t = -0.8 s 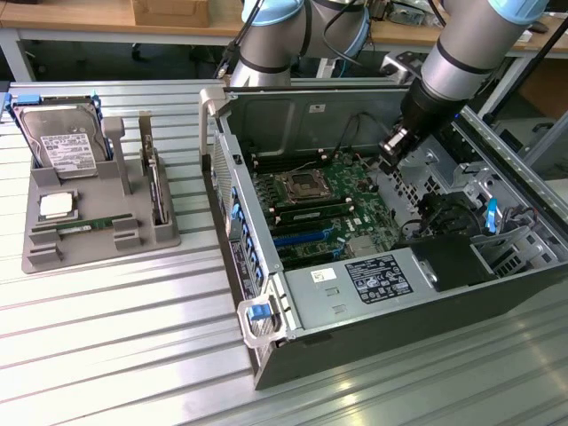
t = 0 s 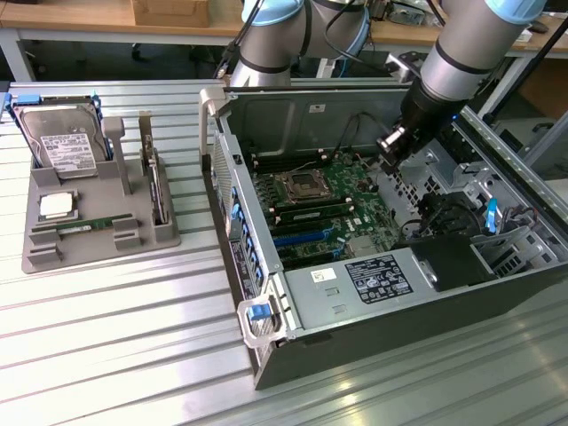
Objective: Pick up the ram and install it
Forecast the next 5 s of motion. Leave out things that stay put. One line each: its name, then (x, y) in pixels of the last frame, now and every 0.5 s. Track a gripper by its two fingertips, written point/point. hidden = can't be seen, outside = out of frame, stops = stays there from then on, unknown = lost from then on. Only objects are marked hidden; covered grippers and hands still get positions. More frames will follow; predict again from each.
gripper: (389, 170)/(389, 170) (391, 170)/(391, 170) (392, 171)/(392, 171) (394, 172)/(393, 172) stops

